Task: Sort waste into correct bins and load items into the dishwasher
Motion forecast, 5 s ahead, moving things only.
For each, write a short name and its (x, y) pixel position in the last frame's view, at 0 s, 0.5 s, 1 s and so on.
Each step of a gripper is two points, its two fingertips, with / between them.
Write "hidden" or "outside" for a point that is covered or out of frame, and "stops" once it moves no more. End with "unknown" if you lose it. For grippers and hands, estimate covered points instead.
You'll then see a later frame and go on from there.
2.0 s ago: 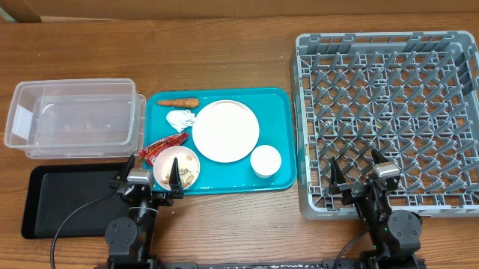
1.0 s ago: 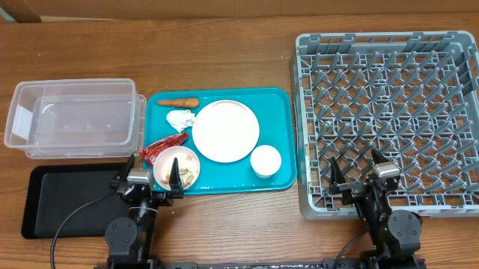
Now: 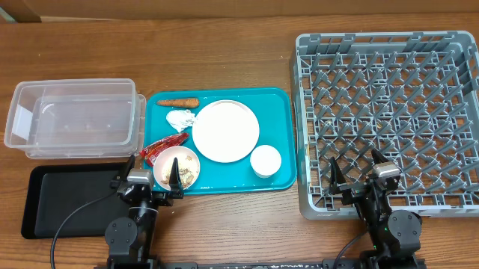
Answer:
robot's left gripper: (135, 156)/(175, 159) (135, 156)/(175, 159) (135, 156)/(175, 159) (135, 156)/(175, 159) (136, 156)/(176, 158) (151, 162)/(190, 173) (154, 133)/(192, 132) (164, 120)/(185, 113) (162, 112)/(185, 103) (170, 118)/(188, 110) (176, 121)/(182, 118)

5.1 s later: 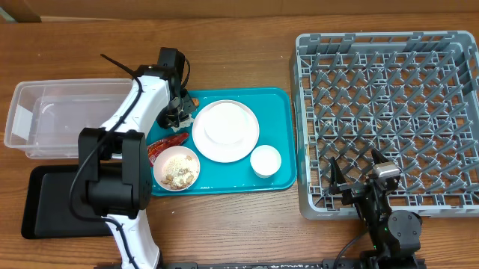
crumpled white napkin: (180, 120) (160, 102) (127, 100) (89, 121) (103, 136) (103, 135) (103, 135) (103, 135) (103, 135) (103, 135) hidden
red wrapper: (163, 146) (163, 146) (163, 146) (163, 146) (163, 146) (163, 146) (163, 146) (163, 146) hidden hidden (142, 108)
robot's left gripper: (179, 119)/(180, 119) (180, 94)/(180, 94) (103, 99)/(103, 99) (85, 113)/(86, 113) (79, 123)/(106, 102) (142, 121)/(172, 116) (167, 135)/(189, 137) (172, 132)/(189, 134) (177, 134)/(187, 135) (177, 133)/(178, 133) (160, 59)/(160, 59)

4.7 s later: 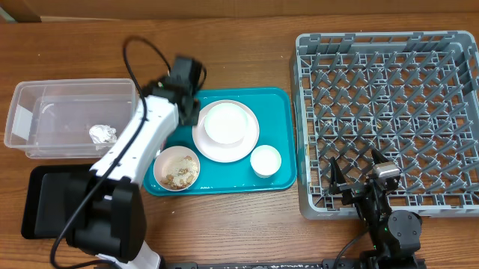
red wrapper: hidden (142, 108) (108, 115) (81, 127) (71, 137) stops
robot's left gripper: (176, 112)/(176, 112) (126, 65)/(126, 65) (71, 97)/(71, 97) (47, 101)/(59, 91) (84, 104)/(116, 83) (182, 136)/(210, 135) (199, 172)/(217, 172) (196, 170)/(209, 170) (196, 168)/(205, 168) (199, 169)/(201, 169) (197, 172)/(197, 172)

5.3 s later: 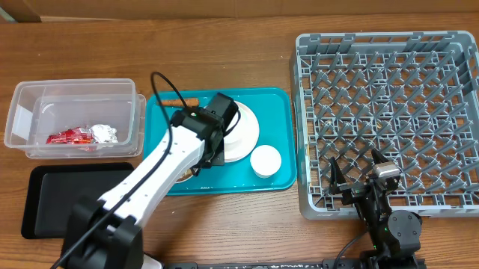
pink bowl: (175, 161) (140, 162) (105, 174) (94, 184) (85, 177) (82, 170) (85, 170) (86, 170) (109, 164) (162, 152) hidden
rice and food scraps: (177, 166) (142, 168) (108, 182) (100, 203) (96, 212) (97, 210) stops
robot's left gripper: (198, 159)/(199, 159) (155, 148)/(156, 148) (113, 162)/(113, 161) (90, 183)/(90, 183) (85, 177)/(85, 177) (82, 173)/(82, 172) (83, 173)/(83, 173) (83, 173)/(83, 173) (106, 159)/(106, 159) (184, 152)/(184, 152) (203, 165)/(203, 165)

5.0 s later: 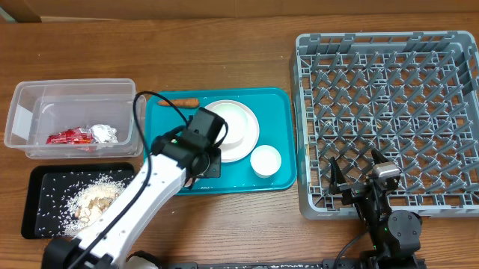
robot's left gripper: (203, 165)/(203, 165) (194, 166)/(211, 166) (169, 98)/(193, 97) (167, 105)/(182, 95) (187, 106)/(195, 96) (189, 108)/(196, 99) (182, 108)/(190, 99) (180, 114)/(189, 104) (174, 107)/(188, 93) (168, 118)/(183, 105) (172, 113)/(176, 110)

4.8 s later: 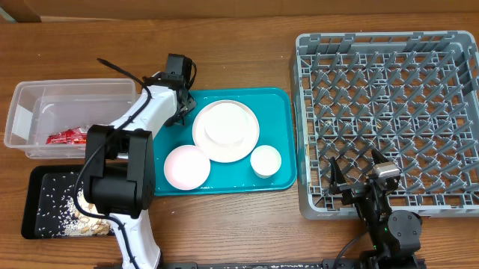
robot's left gripper: (169, 115)/(179, 108) (171, 120)/(175, 118) (164, 103)/(169, 100) (131, 146)/(135, 141) (105, 188)/(108, 183) (100, 206)/(109, 185) (104, 178)/(115, 162) (174, 140)/(194, 132) (185, 143)/(214, 139) (159, 124)/(180, 117) (155, 121)/(172, 114)

